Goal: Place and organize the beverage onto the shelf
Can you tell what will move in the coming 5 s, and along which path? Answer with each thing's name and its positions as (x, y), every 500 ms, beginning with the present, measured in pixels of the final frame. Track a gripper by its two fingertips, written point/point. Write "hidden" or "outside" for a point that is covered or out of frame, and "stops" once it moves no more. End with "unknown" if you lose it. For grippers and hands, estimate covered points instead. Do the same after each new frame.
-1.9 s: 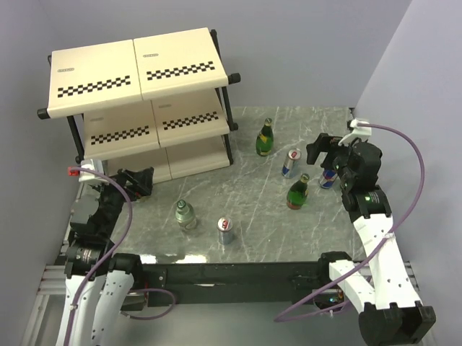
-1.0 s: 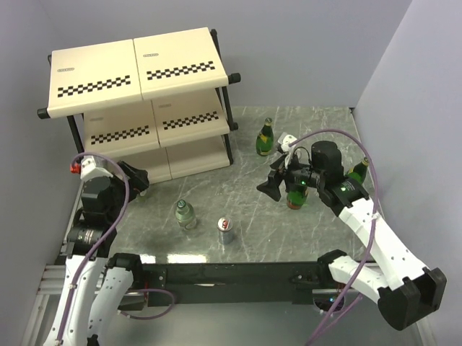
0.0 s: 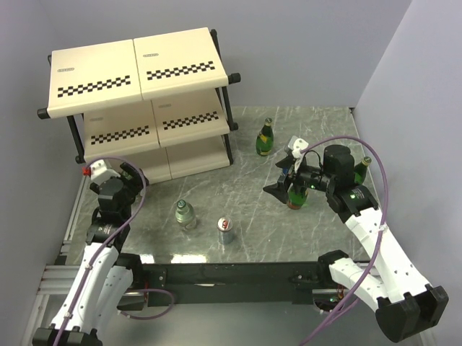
clear glass bottle: (139, 185) (139, 185) (139, 185) (139, 185) (142, 188) (148, 193) (152, 189) (156, 178) (160, 171) (176, 171) (191, 171)
robot's left gripper: (120, 182)/(139, 170) (121, 181)/(139, 171) (121, 180)/(136, 172) (122, 177)/(132, 172) (126, 177)/(133, 174) (133, 184)/(140, 182) (136, 175)/(143, 174) (141, 166)/(148, 165) (143, 156)/(150, 155) (155, 149)/(161, 149) (180, 153)/(187, 154)
robot's right gripper: (264, 187)/(275, 165) (264, 187)/(275, 165) (264, 188)/(275, 165) (265, 188)/(275, 165) (265, 188)/(276, 166) (265, 188)/(276, 166) (266, 189)/(276, 167) (265, 190)/(275, 168) (264, 191)/(274, 169) (255, 204)/(259, 178) (220, 196)/(221, 169)

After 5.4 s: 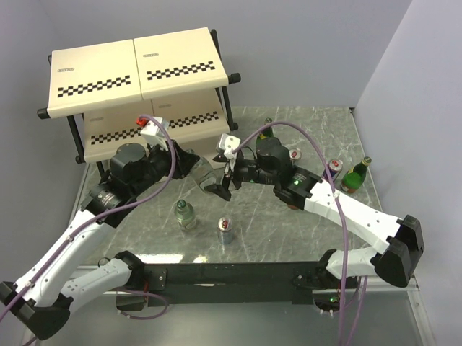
clear glass bottle: (202, 172) (203, 167) (205, 163) (205, 163) (205, 162) (209, 161) (214, 149) (213, 128) (209, 115) (206, 107) (205, 104)
robot's left gripper: (191, 154)/(198, 156) (195, 151)/(201, 153) (196, 149)/(203, 150) (196, 148)/(203, 150) (196, 147)/(203, 149) (180, 134)/(200, 139) (144, 142)/(171, 145) (129, 168)/(157, 170) (124, 178)/(153, 179) (125, 182)/(152, 182) (124, 183)/(151, 182)
robot's right gripper: (204, 187)/(212, 161) (198, 182)/(211, 159) (195, 175)/(207, 155) (194, 179)/(206, 161) (194, 178)/(205, 162) (196, 183)/(207, 167) (211, 166)/(223, 152) (202, 139)/(216, 126) (197, 131)/(212, 119) (196, 120)/(211, 109) (193, 114)/(209, 104)

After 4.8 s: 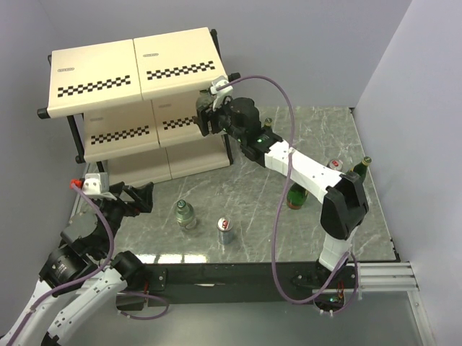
robot's left gripper: (124, 182)/(151, 182) (124, 183)/(151, 182) (124, 183)/(151, 182) (124, 183)/(151, 182) (126, 182)/(153, 181) (126, 182)/(153, 181) (127, 183)/(154, 182) (127, 183)/(154, 182) (126, 183)/(153, 182) (127, 183)/(154, 182) (137, 182)/(162, 184)
robot's right gripper: (195, 117)/(211, 107) (194, 110)/(211, 100) (193, 105)/(211, 97) (194, 104)/(212, 96) (196, 105)/(213, 97) (196, 105)/(214, 97) (197, 108)/(214, 100) (197, 108)/(215, 100) (195, 104)/(216, 95) (198, 103)/(219, 93) (207, 120)/(228, 106)

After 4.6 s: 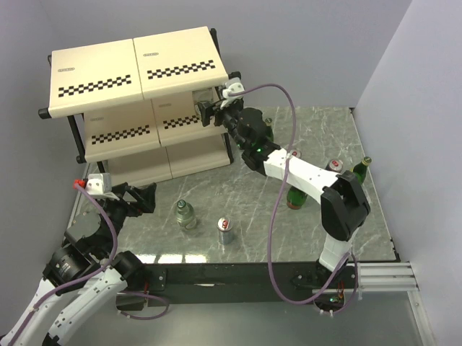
clear glass bottle: (186, 215) (186, 215) (186, 215) (186, 215) (186, 215) (186, 215) (186, 215) (186, 215) (185, 215) (186, 218) (203, 197)
robot's left gripper: (128, 183)/(154, 183) (141, 182)/(166, 185) (166, 189)/(187, 192) (170, 202)/(189, 200) (174, 203)/(190, 200) (174, 204)/(192, 202) (165, 206)/(188, 202) (140, 199)/(159, 193) (131, 201)/(149, 196) (134, 200)/(153, 195) (165, 186)/(186, 193)
robot's right gripper: (199, 103)/(220, 93) (210, 128)/(228, 112) (229, 194)/(231, 171) (236, 213)/(235, 193) (236, 213)/(236, 193) (237, 212)/(236, 193) (235, 214)/(234, 195) (194, 215)/(192, 197) (178, 219)/(178, 203) (178, 213)/(178, 205) (196, 191)/(198, 184)

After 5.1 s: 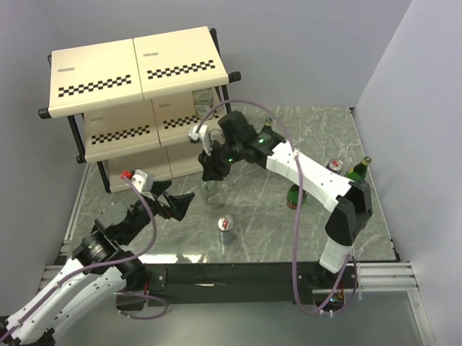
clear glass bottle: (211, 187) (208, 173) (205, 171) (203, 174) (202, 175) (202, 175) (201, 176) (199, 181) (198, 176) (189, 148) (182, 129)
robot's left gripper: (172, 181)/(193, 193) (186, 169)/(207, 188) (192, 166)/(212, 185) (196, 165)/(213, 183) (198, 165)/(213, 180) (198, 165)/(213, 180) (198, 165)/(213, 179) (195, 176)/(210, 189) (194, 175)/(209, 187) (185, 147)/(204, 156) (177, 131)/(196, 136)
robot's right gripper: (202, 179)/(204, 173) (202, 157)/(204, 150) (198, 162)/(201, 155) (194, 164)/(197, 157) (193, 166)/(196, 158) (193, 166)/(196, 158) (192, 165)/(195, 157) (183, 158)/(192, 138) (213, 142)/(223, 124) (250, 168)/(258, 151) (257, 172)/(264, 155)

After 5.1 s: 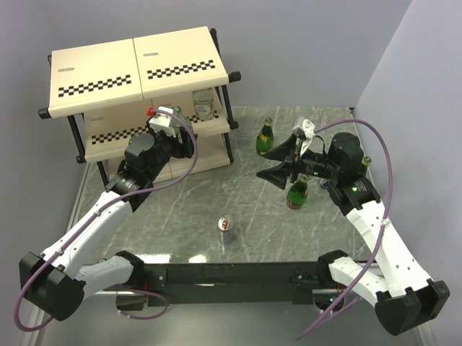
clear glass bottle: (180, 125) (180, 120) (179, 115) (178, 112) (178, 110) (178, 109) stops
robot's left gripper: (176, 128)/(196, 134) (178, 124)/(197, 129) (175, 117)/(195, 122) (173, 112)/(193, 115) (172, 109)/(192, 112) (171, 107)/(191, 110) (172, 104)/(192, 107) (172, 103)/(192, 106) (172, 104)/(192, 106) (172, 104)/(192, 106) (169, 99)/(191, 101)

